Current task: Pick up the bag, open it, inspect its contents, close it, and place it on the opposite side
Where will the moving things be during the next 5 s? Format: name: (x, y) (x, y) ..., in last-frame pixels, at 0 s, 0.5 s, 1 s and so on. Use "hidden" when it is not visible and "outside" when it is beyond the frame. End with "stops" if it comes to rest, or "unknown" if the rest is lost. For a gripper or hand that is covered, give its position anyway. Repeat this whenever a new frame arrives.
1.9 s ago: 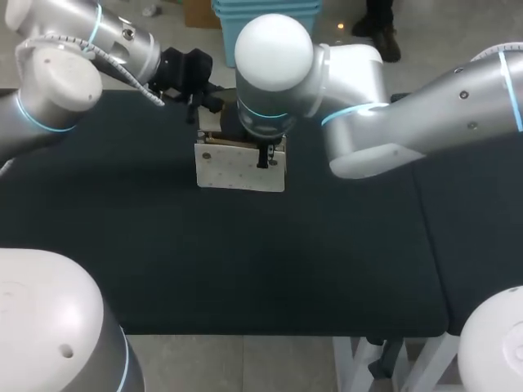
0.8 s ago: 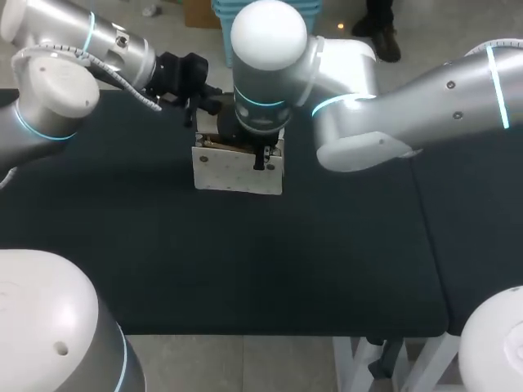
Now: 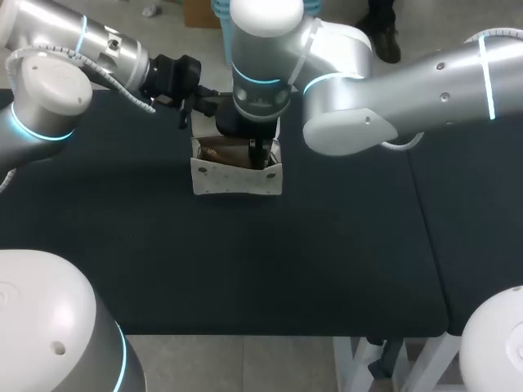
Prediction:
small white handbag: (236, 149) (236, 149) (236, 149) (237, 149) (237, 150) (238, 152) (235, 163) (232, 172) (231, 173) (231, 171) (232, 176)
robot's left gripper: (224, 107) (224, 106) (224, 106) (225, 106) (225, 106) (229, 112) (229, 124) (226, 134) (227, 135) (228, 123) (227, 138)
robot's right gripper: (259, 149) (259, 148) (258, 148) (258, 138) (267, 129) (270, 132) (266, 138) (263, 150) (265, 154) (262, 164) (254, 185)

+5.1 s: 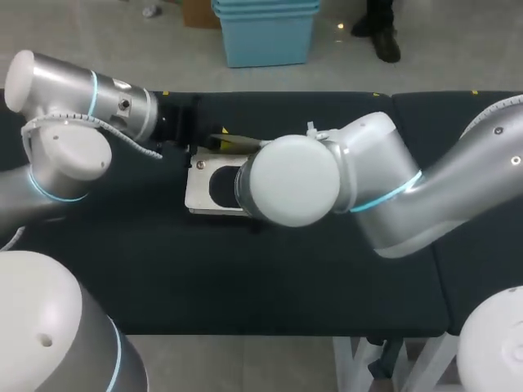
small white handbag: (232, 177) (230, 179) (230, 178) (231, 177) (231, 177) (231, 179) (230, 180) (230, 181) (229, 183) (229, 185) (228, 187)
robot's left gripper: (227, 139) (224, 141) (228, 140) (228, 141) (227, 143) (227, 146) (222, 153) (222, 148) (220, 153) (218, 170) (216, 173)
robot's right gripper: (252, 188) (252, 205) (253, 202) (253, 199) stops

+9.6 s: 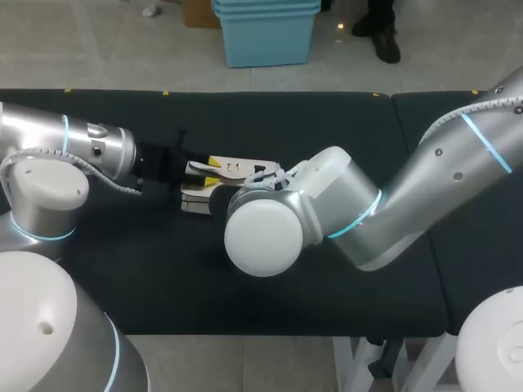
robot's left gripper: (214, 171) (208, 172) (214, 171) (216, 176) (209, 169) (202, 160) (196, 154) (188, 143) (192, 139) (193, 132) (193, 132)
robot's right gripper: (253, 197) (253, 197) (253, 197) (253, 197) (253, 197) (253, 197) (251, 191) (260, 165) (269, 156) (283, 137) (294, 136)

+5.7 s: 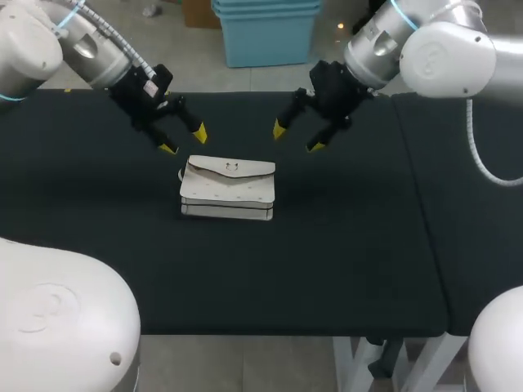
robot's left gripper: (186, 140) (183, 153) (186, 151) (186, 155) (193, 155) (196, 159) (197, 160) (193, 159) (182, 154) (176, 165) (183, 164)
robot's right gripper: (297, 139) (286, 155) (285, 160) (274, 162) (273, 170) (272, 172) (269, 176) (273, 177) (273, 176) stops

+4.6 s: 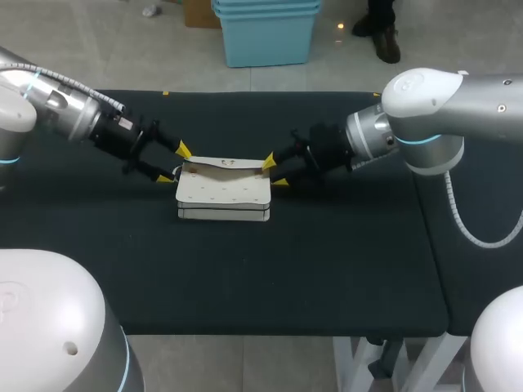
robot's left gripper: (176, 165) (185, 162) (188, 161) (189, 163) (190, 163) (187, 166) stops
robot's right gripper: (273, 174) (271, 173) (264, 174) (261, 181) (264, 179) (265, 179) (265, 180) stops

